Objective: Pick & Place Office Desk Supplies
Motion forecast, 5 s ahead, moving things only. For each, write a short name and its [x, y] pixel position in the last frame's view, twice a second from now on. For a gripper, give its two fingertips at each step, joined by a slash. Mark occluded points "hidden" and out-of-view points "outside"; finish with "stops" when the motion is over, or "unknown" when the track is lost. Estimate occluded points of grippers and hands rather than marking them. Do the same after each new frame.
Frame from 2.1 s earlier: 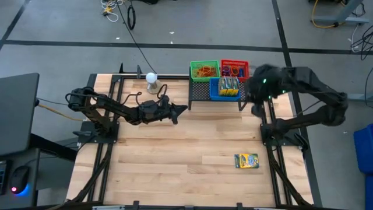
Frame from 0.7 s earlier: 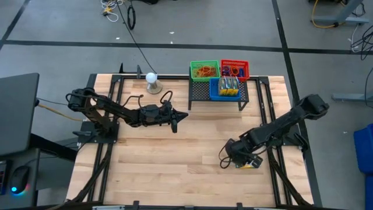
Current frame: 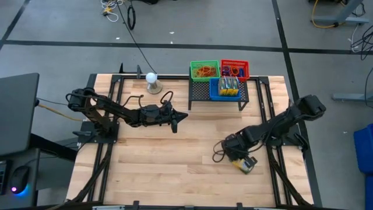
yellow crayon box: [244, 163] [220, 153] [212, 128] [210, 117] [207, 116] [207, 116] [206, 117] [205, 111] [206, 110] [208, 98] [212, 93]
robot's left gripper: [188, 115]/[188, 115] [188, 115]/[188, 115] [191, 122]/[191, 123] [197, 116]/[200, 121] [198, 117]/[200, 122] [197, 120]/[197, 122] [197, 120]/[197, 123] [198, 117]/[197, 119] [198, 112]/[197, 114] [191, 95]/[192, 99] [182, 87]/[184, 91]
robot's right gripper: [238, 158]/[238, 157] [224, 147]/[224, 147] [218, 122]/[218, 122] [216, 112]/[216, 112] [213, 111]/[213, 110] [210, 111]/[212, 110] [215, 109]/[220, 102] [206, 117]/[209, 111] [206, 112]/[208, 109] [209, 100]/[211, 99] [217, 83]/[220, 82]

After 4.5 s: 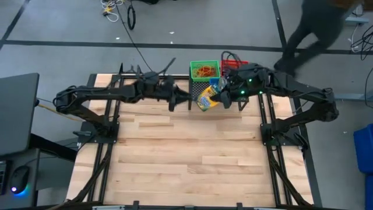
yellow crayon box: [208, 98] [212, 93] [215, 89] [218, 85] stops
robot's left gripper: [191, 95]/[192, 99] [182, 87]/[184, 91] [181, 90]/[183, 93] [181, 90]/[183, 93] [182, 91]/[183, 93] [171, 96]/[171, 96] [169, 98]/[169, 98] [169, 99]/[170, 99] [170, 105]/[170, 106] [156, 106]/[156, 107] [153, 110]/[153, 111]
robot's right gripper: [209, 100]/[211, 99] [217, 83]/[220, 82] [217, 82]/[221, 82] [216, 81]/[221, 81] [217, 78]/[222, 77] [203, 78]/[203, 78] [210, 93]/[210, 93] [235, 97]/[235, 96] [242, 104]/[243, 103] [239, 107]/[239, 106] [240, 107]/[240, 106]

